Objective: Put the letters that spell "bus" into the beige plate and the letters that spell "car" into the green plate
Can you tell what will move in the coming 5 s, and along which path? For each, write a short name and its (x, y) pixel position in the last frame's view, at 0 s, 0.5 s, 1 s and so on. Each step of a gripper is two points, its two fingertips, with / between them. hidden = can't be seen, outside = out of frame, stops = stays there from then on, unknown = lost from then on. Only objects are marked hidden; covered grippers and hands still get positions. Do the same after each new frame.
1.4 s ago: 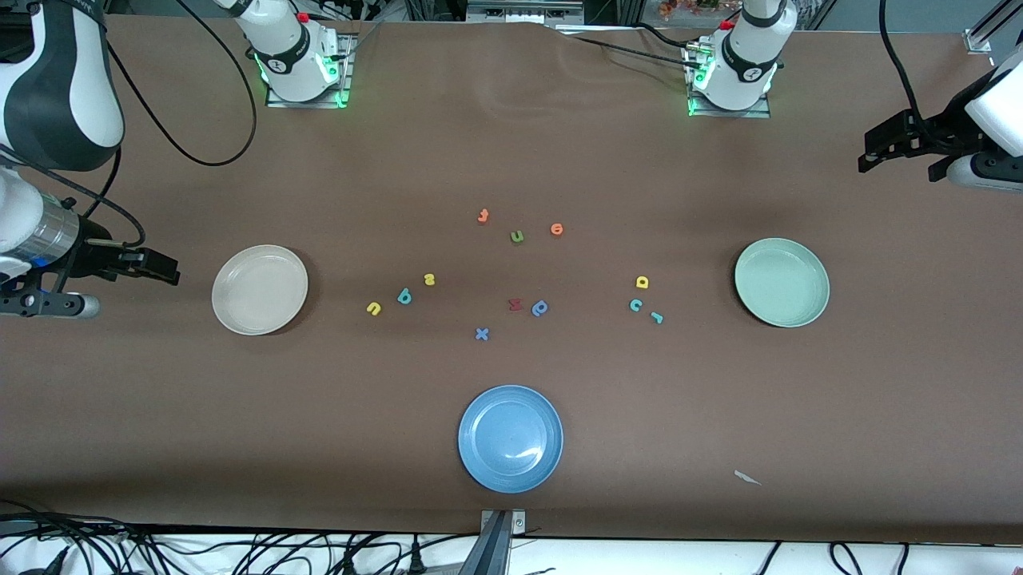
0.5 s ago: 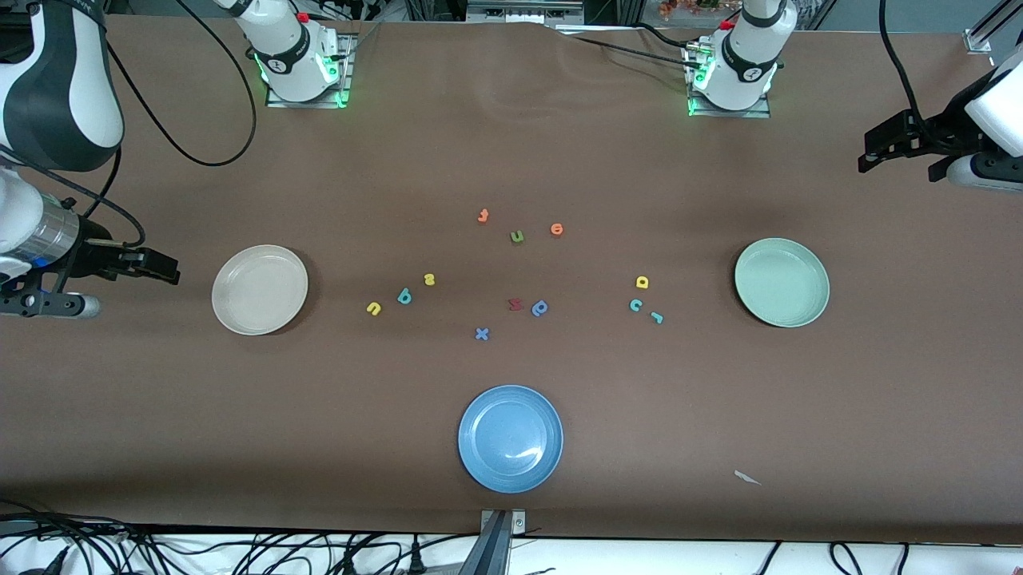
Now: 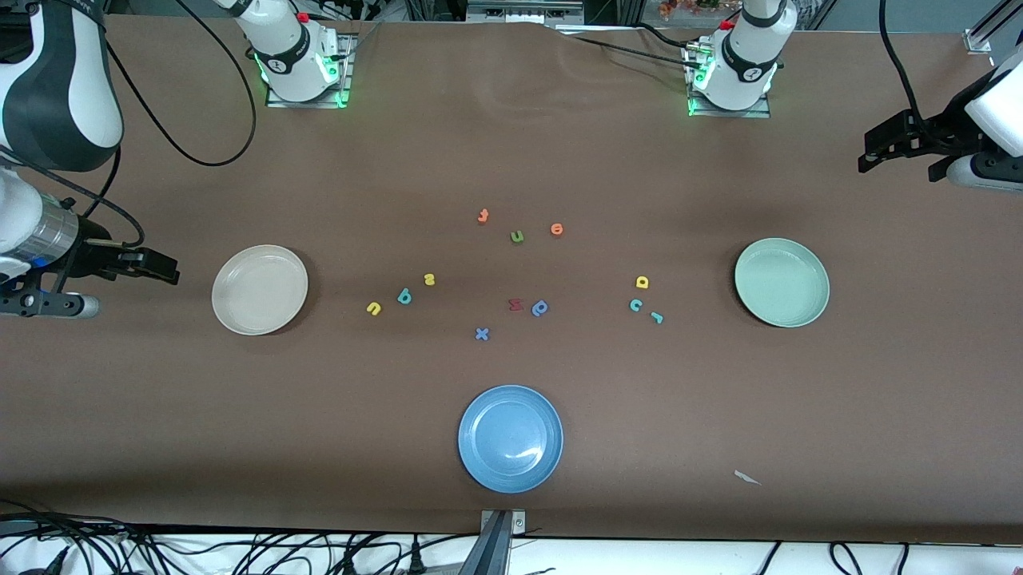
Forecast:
robot's right gripper: (119, 276)/(175, 280) (119, 276)/(175, 280) (119, 276)/(175, 280) (119, 276)/(175, 280) (119, 276)/(175, 280) (119, 276)/(175, 280) (119, 276)/(175, 280) (121, 277)/(176, 280) (135, 277)/(188, 281) (197, 288)/(248, 297) (275, 308)/(322, 314)

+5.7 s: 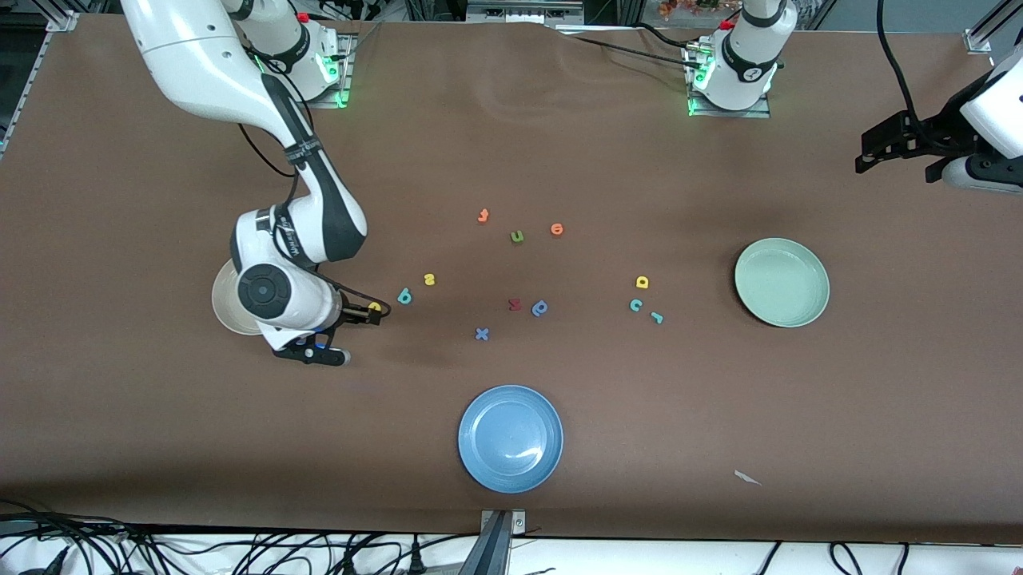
yellow letter s: (374, 308) (374, 308) hidden hidden hidden hidden hidden hidden hidden hidden (238, 292)
robot's left gripper: (859, 166)/(923, 175) (851, 170)/(915, 179) (830, 197)/(889, 205) (779, 233)/(831, 241) (715, 264)/(762, 272) (670, 299)/(713, 305) (649, 314)/(690, 319) (642, 317)/(680, 322) (642, 316)/(679, 321) (648, 314)/(673, 316) (647, 311)/(668, 313)
robot's right gripper: (330, 312)/(371, 318) (348, 307)/(382, 312) (355, 310)/(382, 313) (362, 310)/(388, 314) (370, 312)/(383, 314) (366, 314)/(378, 316) (299, 307)/(312, 308) (231, 302)/(244, 301) (222, 302)/(249, 299) (272, 303)/(318, 305) (348, 307)/(391, 313)

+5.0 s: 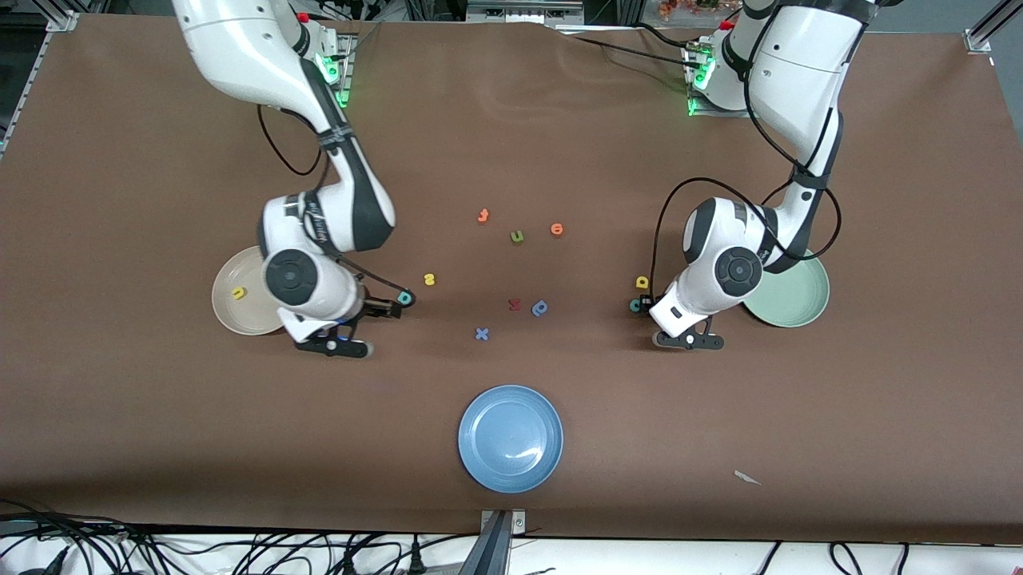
teal letter r: hidden hidden hidden (724, 315) (754, 302) (773, 288) (769, 281) hidden hidden hidden hidden
robot's left gripper: (647, 311)/(668, 313) (650, 310)/(663, 312) (654, 310)/(658, 311) (685, 307)/(690, 307) (756, 294)/(761, 295) (778, 263)/(782, 264) (778, 265)/(789, 267) (764, 263)/(803, 270) (713, 264)/(753, 274) (649, 271)/(686, 282) (628, 270)/(663, 280)
robot's right gripper: (346, 307)/(389, 312) (376, 304)/(414, 309) (388, 300)/(419, 304) (397, 300)/(413, 302) (393, 305)/(405, 307) (323, 301)/(337, 302) (248, 292)/(262, 292) (242, 291)/(268, 289) (274, 293)/(320, 293) (360, 285)/(401, 290) (400, 283)/(437, 287)

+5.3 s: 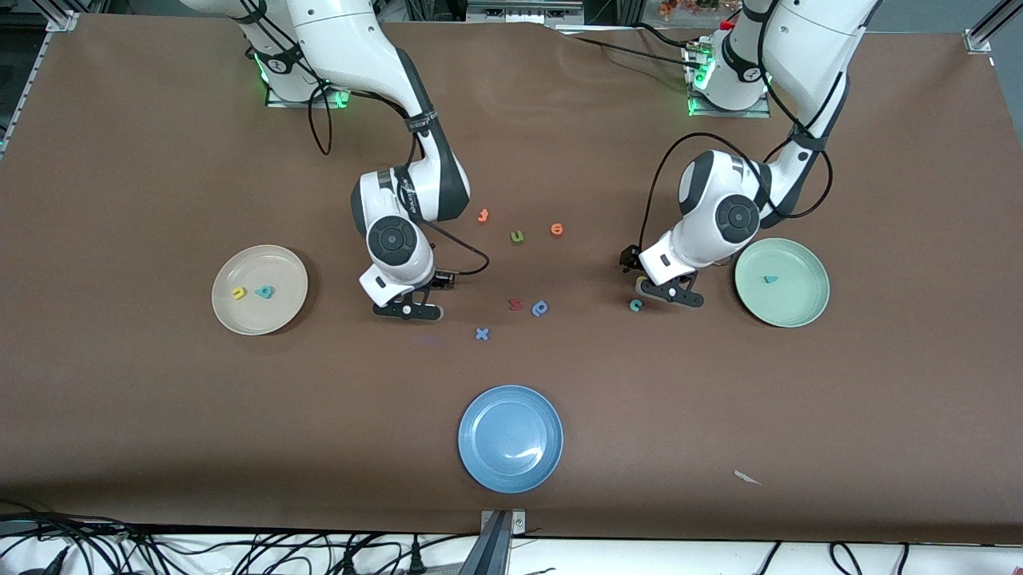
yellow letter a: (643, 283) (640, 284) (639, 284) (638, 284) (690, 286) (767, 286) (759, 284) (751, 283) hidden hidden (751, 283)
robot's left gripper: (625, 268)/(658, 278) (623, 271)/(652, 279) (631, 276)/(642, 279) (632, 277)/(643, 280) (685, 278)/(698, 280) (763, 277)/(775, 281) (764, 274)/(779, 280) (750, 272)/(777, 284) (677, 280)/(706, 290) (666, 288)/(703, 303) (616, 297)/(653, 310)
robot's right gripper: (408, 281)/(441, 284) (421, 279)/(444, 282) (429, 280)/(438, 281) (354, 288)/(364, 289) (281, 280)/(291, 280) (264, 280)/(286, 280) (213, 291)/(264, 292) (170, 283)/(223, 285) (142, 287)/(193, 289) (139, 298)/(186, 298) (108, 302)/(167, 295)

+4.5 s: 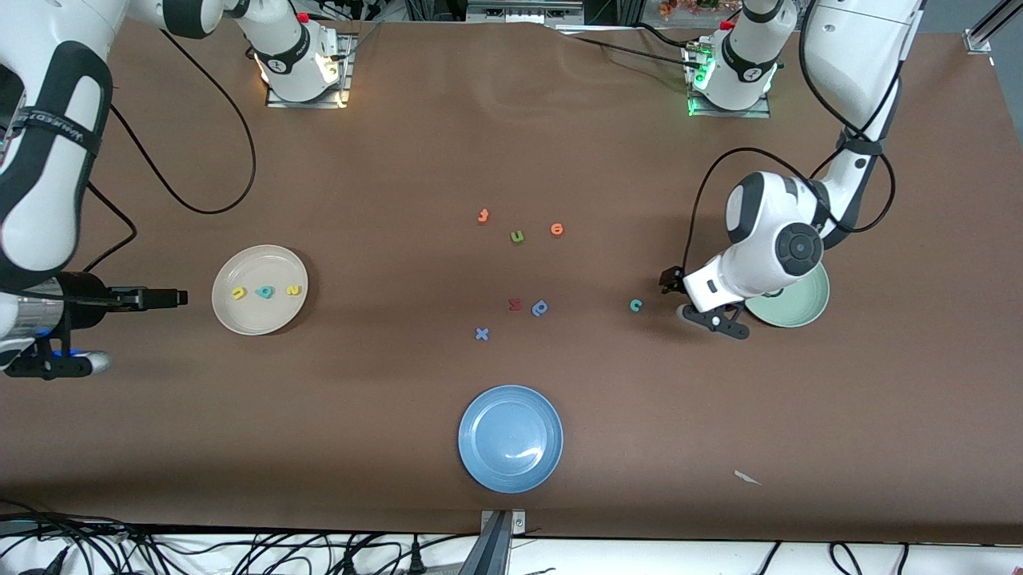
teal letter c: (635, 305) hidden hidden hidden hidden hidden (794, 265) (799, 264) (792, 274) (797, 278) (799, 286)
robot's left gripper: (664, 289)/(701, 303) (616, 298)/(653, 310) (621, 301)/(654, 312) (620, 298)/(646, 306) (623, 299)/(633, 302) (688, 301)/(699, 305) (762, 275)/(773, 279) (798, 254)/(809, 258) (792, 256)/(808, 262) (795, 257)/(838, 272) (824, 254)/(874, 271)
robot's right gripper: (139, 298)/(186, 297) (109, 302)/(167, 296) (119, 295)/(177, 287) (121, 292)/(180, 285) stops

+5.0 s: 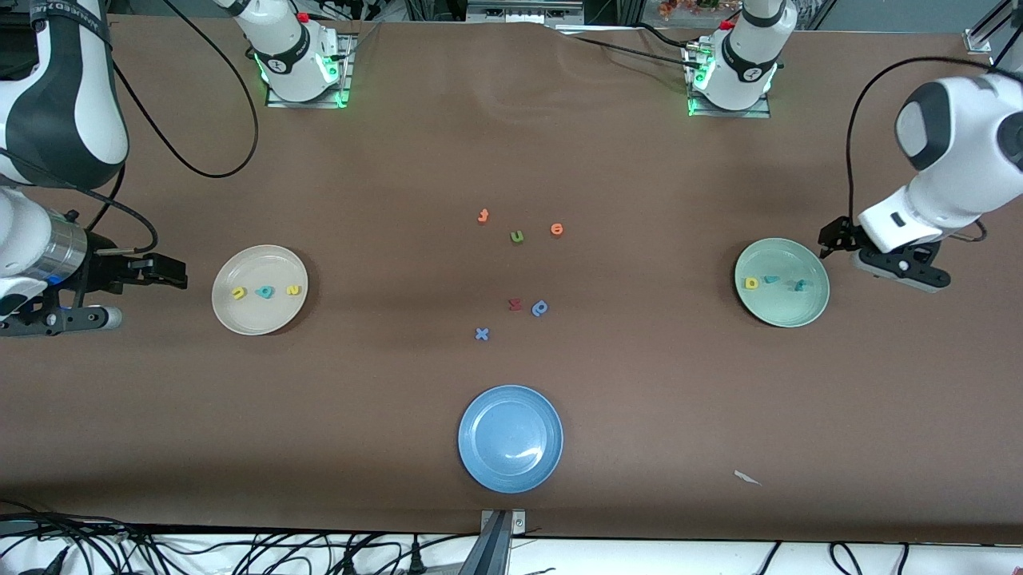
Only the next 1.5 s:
robot's left gripper: (823, 255)/(873, 272) (864, 229)/(923, 249) (846, 195)/(911, 205) (854, 179)/(922, 185)

